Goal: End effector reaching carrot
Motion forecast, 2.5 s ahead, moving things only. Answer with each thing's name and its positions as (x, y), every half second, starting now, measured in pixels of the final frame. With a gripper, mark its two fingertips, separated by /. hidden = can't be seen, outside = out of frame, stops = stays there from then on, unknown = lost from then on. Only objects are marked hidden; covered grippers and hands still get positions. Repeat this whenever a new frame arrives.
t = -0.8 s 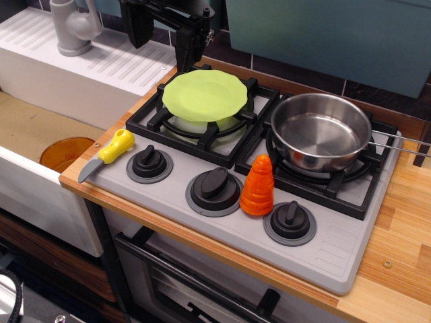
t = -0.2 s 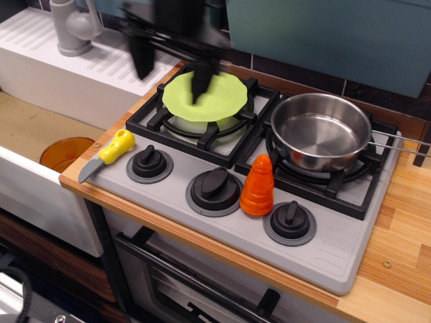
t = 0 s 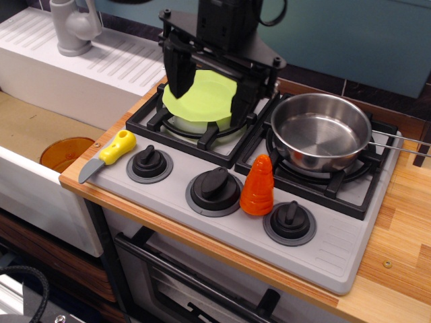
orange toy carrot: (258, 188) (258, 188) (258, 188) (259, 187) (259, 181) (259, 176)
black robot gripper: (178, 98)/(234, 127) (191, 130)/(251, 158) (203, 159)/(265, 185) (212, 172)/(269, 197) (217, 179)/(272, 200) (221, 177)/(275, 195)

